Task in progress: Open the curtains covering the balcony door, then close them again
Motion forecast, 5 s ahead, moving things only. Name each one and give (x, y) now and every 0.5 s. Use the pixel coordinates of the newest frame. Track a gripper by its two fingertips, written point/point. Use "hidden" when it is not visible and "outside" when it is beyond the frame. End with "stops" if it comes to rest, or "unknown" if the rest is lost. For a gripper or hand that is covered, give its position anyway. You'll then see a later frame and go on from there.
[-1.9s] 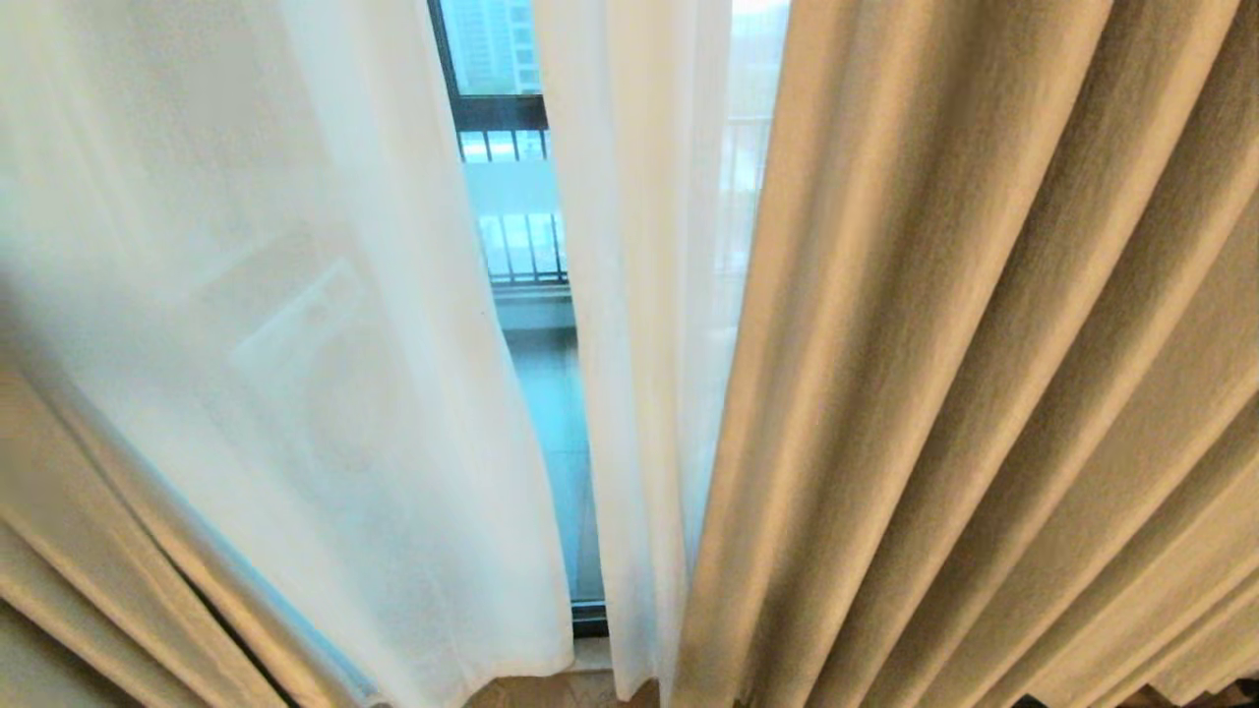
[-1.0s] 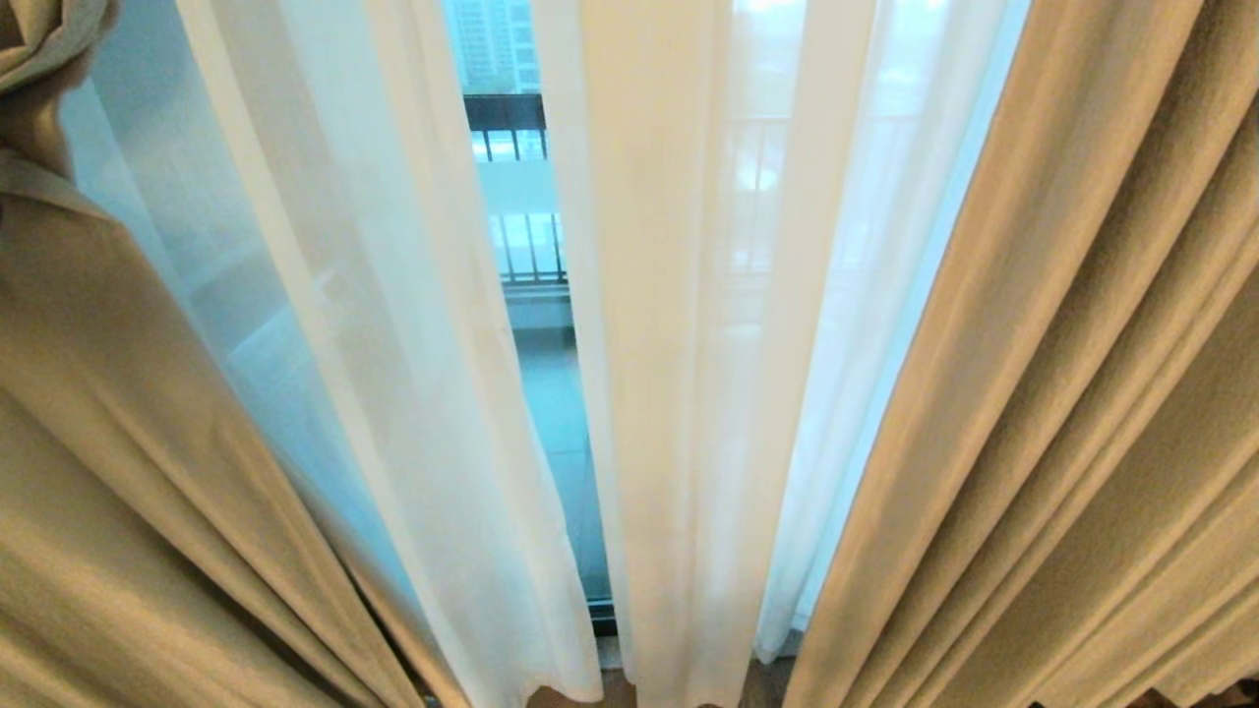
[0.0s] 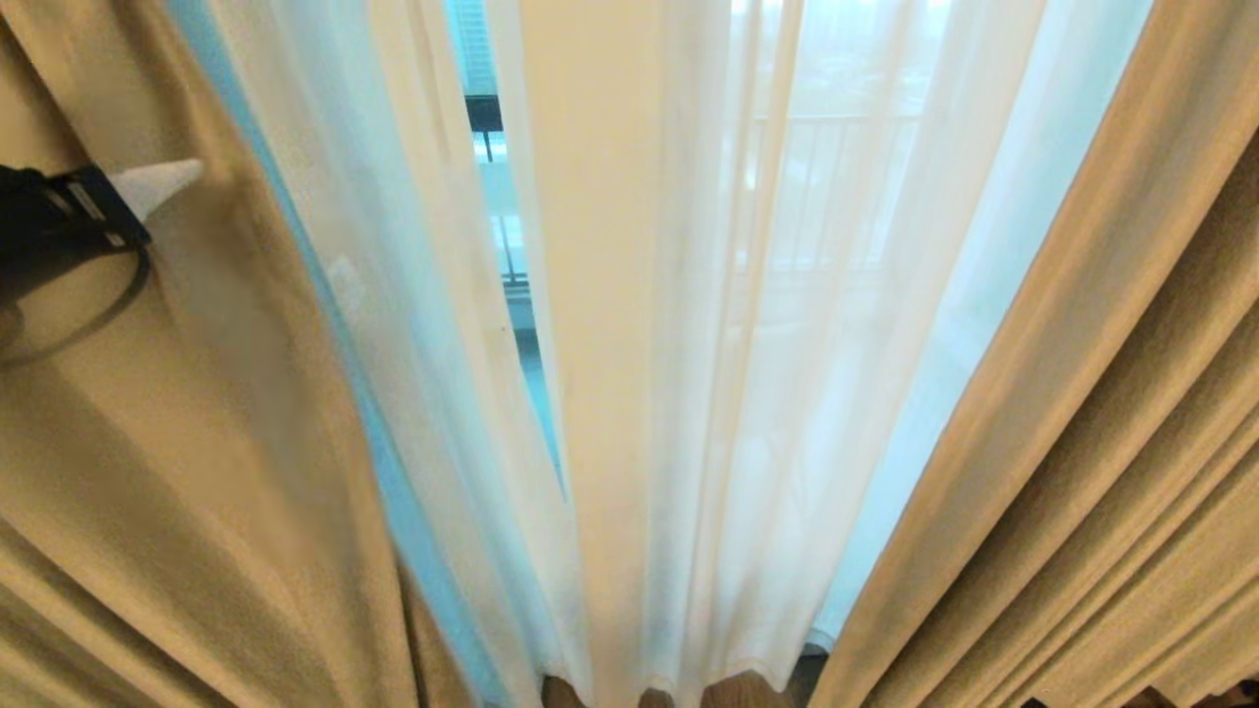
tan drape: (177, 403) (170, 449) (122, 551) (90, 602) (65, 635) (55, 637) (54, 641) (50, 656) (45, 666) stops
tan drape: (1117, 421) (1130, 455) (1141, 501) (1153, 542) (1168, 579) (1185, 607) (1195, 624) (1201, 632) (1206, 640) (1210, 646) (1213, 650)
white sheer curtain: (299, 330) (291, 331) (283, 338) (261, 346) (252, 350) (263, 350) stops
white sheer curtain: (807, 324) (823, 324) (842, 324) (854, 324) (865, 324) (875, 325) (882, 327) stops
robot's left gripper: (160, 169)/(188, 163) (132, 204)/(202, 186) (94, 280)/(185, 258) (97, 364)/(185, 348) (165, 441)/(168, 440) (227, 540)/(230, 540) (248, 673)/(251, 674) outside outside stops

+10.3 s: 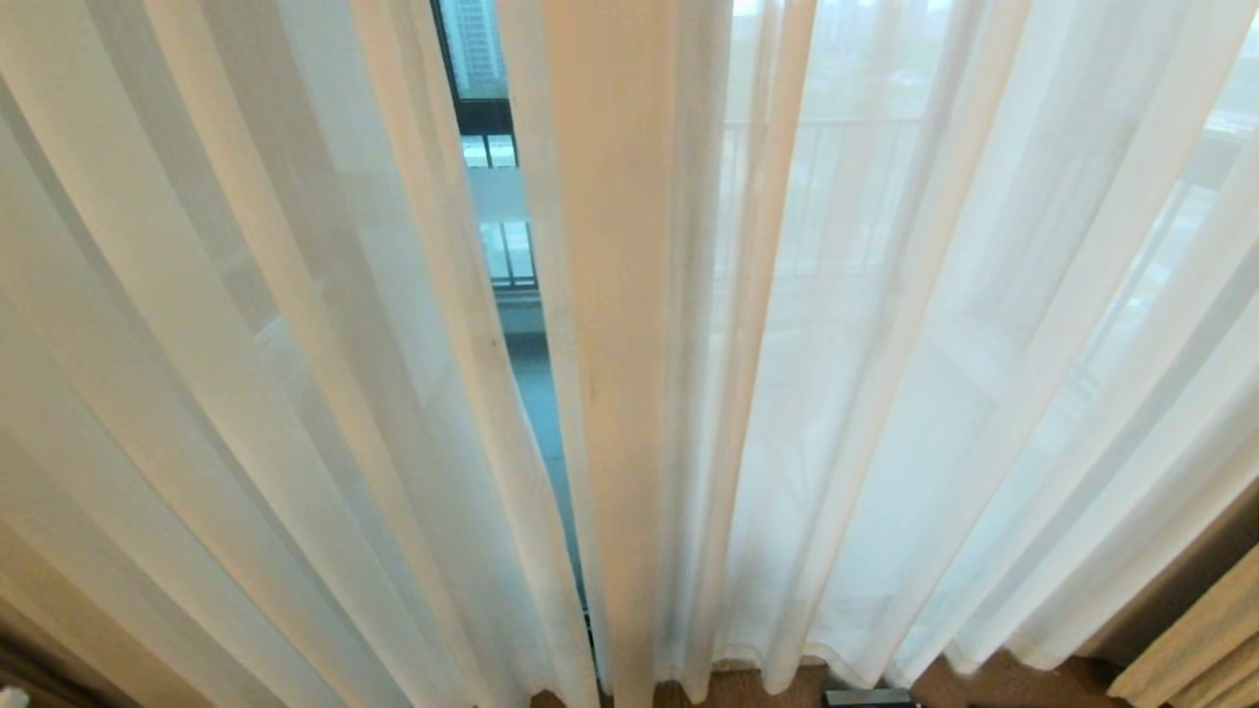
robot's left gripper: outside outside (156, 269)/(159, 271) (365, 179)/(368, 179) (390, 187)/(442, 197) (380, 148)/(469, 163) (404, 102)/(504, 121) (398, 93)/(503, 120) (367, 89)/(480, 121) (325, 73)/(448, 106) (300, 75)/(423, 106)

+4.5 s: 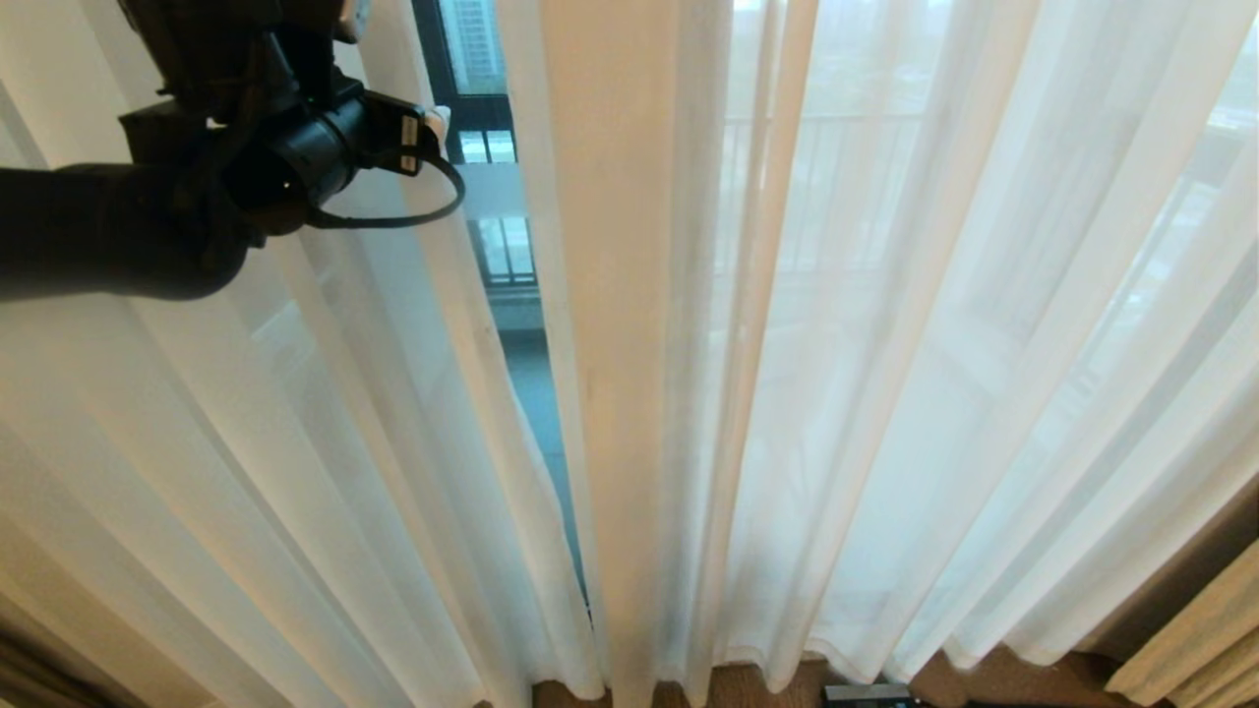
white sheer curtain: (260, 360) (250, 365) (240, 370) (234, 373) (227, 376) (220, 380) (222, 382) (218, 382) stops
robot's left gripper: (327, 73)/(450, 107) (302, 76)/(425, 107) (274, 76)/(397, 103) (283, 86)/(378, 105) (321, 93)/(325, 93) (286, 65)/(291, 66) (266, 42)/(271, 42) (279, 106)/(284, 107) (260, 92)/(264, 92) (234, 63)/(238, 64) (241, 73)/(246, 73)

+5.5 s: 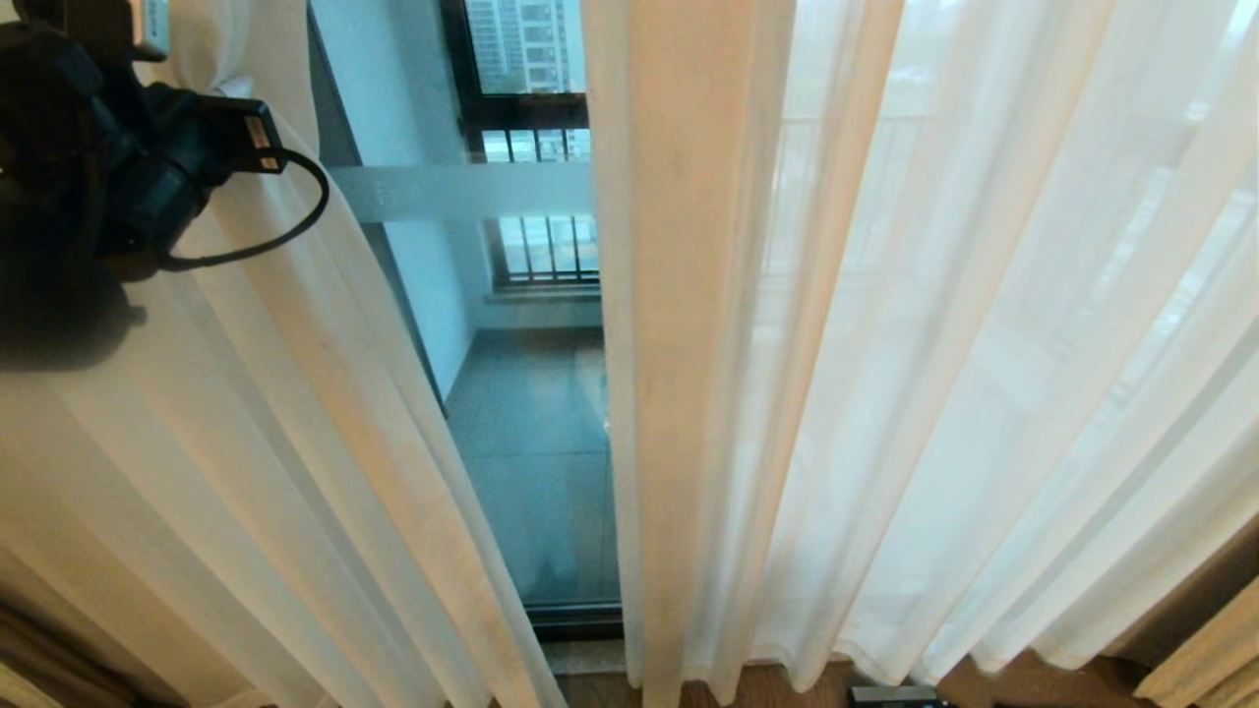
tan drape: (51, 659) (62, 653) (76, 645) (88, 637) (97, 632) (105, 625) stops
tan drape: (1224, 659) (1233, 670) (1245, 682) hidden hidden hidden hidden hidden hidden hidden hidden
white sheer curtain: (224, 376) (232, 372) (237, 364) (242, 358) (248, 352) (252, 347) (253, 344) (257, 344) (260, 344) (251, 345) (245, 346)
white sheer curtain: (921, 330) (961, 334) (1003, 343) (1037, 352) (1066, 364) (1093, 381) (1106, 393) stops
robot's left gripper: (242, 79)/(246, 79) (242, 80)/(247, 81) (242, 81)/(247, 81) (243, 81)/(248, 81) (243, 81)/(248, 81) (246, 86)/(250, 86) (250, 92)/(255, 92) (257, 96)/(262, 97) (261, 68)/(265, 68) (179, 21)/(184, 22) (70, 19)/(74, 18)

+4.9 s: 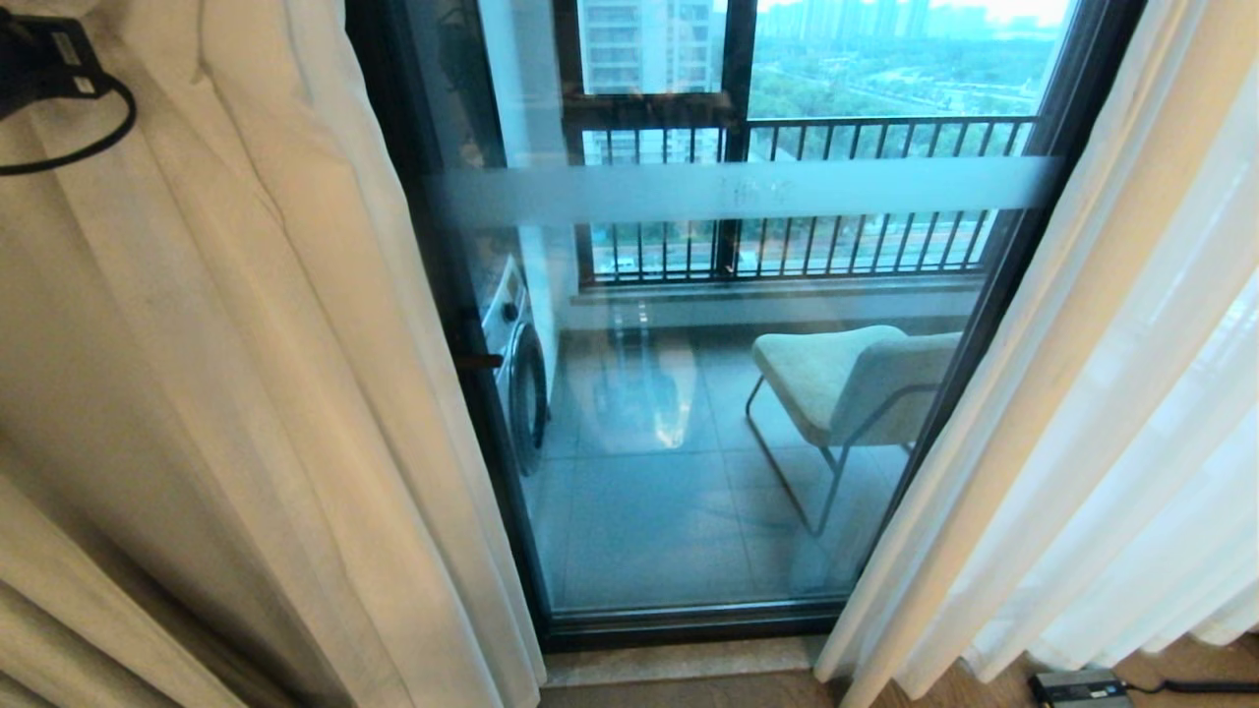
tan drape: (110, 621) (104, 621) (99, 622) (100, 631) (76, 646) (41, 663) (54, 657) (71, 650) (78, 649) (72, 646) (67, 643)
white sheer curtain: (244, 346) (248, 342) (245, 341) (196, 374) (155, 433) (129, 485) (127, 490) (129, 468) stops
robot's left gripper: (88, 18)/(91, 18) outside stops

